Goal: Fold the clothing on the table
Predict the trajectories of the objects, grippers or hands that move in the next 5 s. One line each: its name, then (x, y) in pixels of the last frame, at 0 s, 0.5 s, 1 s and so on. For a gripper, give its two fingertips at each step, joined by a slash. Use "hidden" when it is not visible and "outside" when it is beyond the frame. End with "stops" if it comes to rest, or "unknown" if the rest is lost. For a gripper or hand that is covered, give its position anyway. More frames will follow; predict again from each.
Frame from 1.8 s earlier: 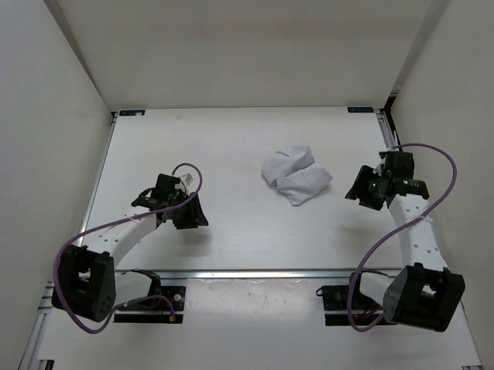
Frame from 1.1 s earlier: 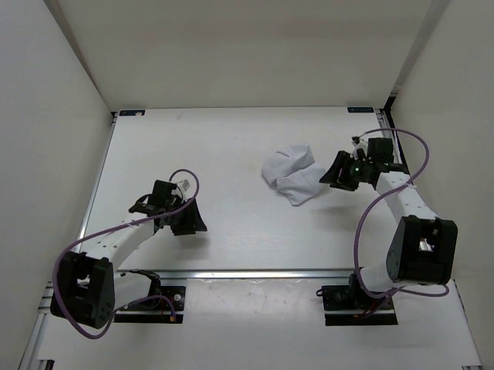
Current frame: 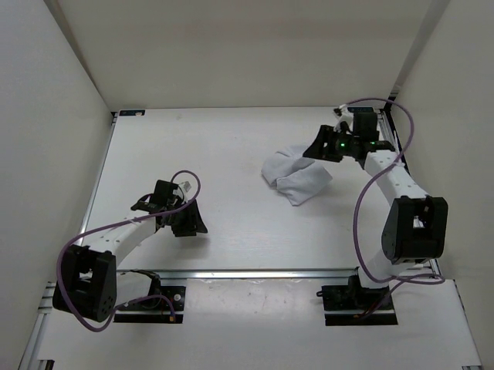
white cloth garment: (296, 174) (296, 174) (291, 175) (277, 189) (272, 193) (272, 193) (272, 193) (269, 193) (254, 197) (243, 203) (241, 205)
robot's left gripper: (196, 233)/(206, 231) (199, 230)/(209, 227) (200, 230)/(210, 227) (201, 229)/(211, 227) (223, 222)/(232, 217) (235, 221)/(242, 213) (242, 231)/(246, 224) (246, 217)/(246, 217) (213, 220)/(213, 220) (205, 237)/(205, 237) (205, 237)/(205, 237)
robot's right gripper: (304, 154)/(315, 156) (315, 164)/(323, 168) (301, 168)/(301, 168) (270, 204)/(278, 202) (293, 175)/(302, 176) (300, 170)/(310, 171) (302, 172)/(312, 173) (302, 173)/(313, 174) (283, 177)/(292, 179) (270, 177)/(277, 180) (258, 178)/(264, 180)

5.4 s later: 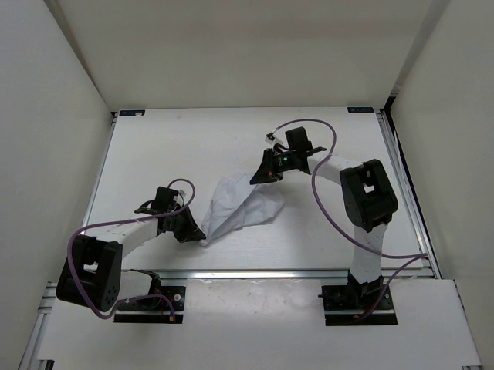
white cloth garment: (241, 205) (248, 183) (248, 161) (250, 139) (253, 117) (258, 170) (263, 210) (266, 207) (266, 201) (265, 194) (264, 190)
robot's left gripper: (204, 237)/(204, 237) (192, 167)/(192, 167) (206, 188)/(206, 188) (216, 157)/(216, 157) (190, 107)/(190, 107) (207, 235)/(207, 235) (211, 220)/(211, 220) (226, 191)/(226, 191) (228, 184)/(228, 184) (225, 182)/(225, 182) (220, 179)/(220, 179)
robot's right gripper: (251, 182)/(251, 182) (282, 138)/(282, 138) (271, 202)/(271, 202) (293, 153)/(293, 153) (306, 105)/(306, 105) (303, 228)/(303, 228) (300, 238)/(300, 238) (304, 232)/(304, 232) (307, 210)/(307, 210) (308, 190)/(308, 190) (306, 180)/(306, 180)

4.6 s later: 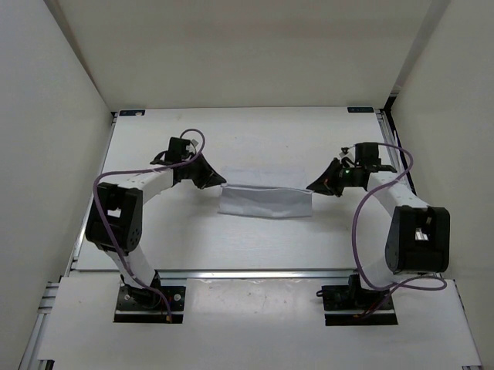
white cloth garment: (265, 193) (264, 189) (262, 189) (262, 189) (262, 189) (262, 189) (262, 189) (279, 195) (274, 195) (265, 195) (259, 197)
robot's left gripper: (224, 181)/(224, 181) (220, 180)/(220, 180) (217, 154)/(222, 144) (228, 185)/(228, 185) (210, 186)/(210, 186) (209, 193)/(209, 193) (218, 194)/(218, 194) (230, 200)/(230, 200) (243, 206)/(243, 206) (241, 206)/(241, 206) (238, 206)/(238, 206)
robot's right gripper: (308, 189)/(308, 189) (306, 179)/(306, 180) (310, 150)/(314, 155) (305, 180)/(314, 184) (311, 190)/(320, 196) (306, 186)/(314, 192) (298, 189)/(302, 193) (311, 196)/(311, 196) (307, 182)/(307, 182) (262, 187)/(262, 187) (251, 187)/(251, 187)

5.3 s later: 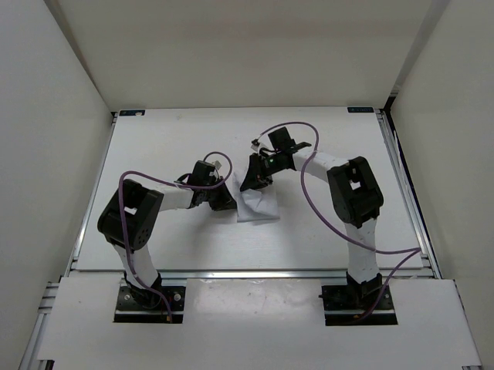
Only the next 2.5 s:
robot's left gripper: (237, 206)/(237, 206) (227, 203)/(227, 203) (215, 191)/(215, 191) (207, 197)/(207, 197) (251, 181)/(251, 181) (237, 215)/(237, 215)
robot's right gripper: (241, 189)/(242, 190) (247, 178)/(251, 181) (257, 193)/(257, 193) (245, 208)/(245, 208) (272, 185)/(272, 185) (272, 187)/(272, 187)

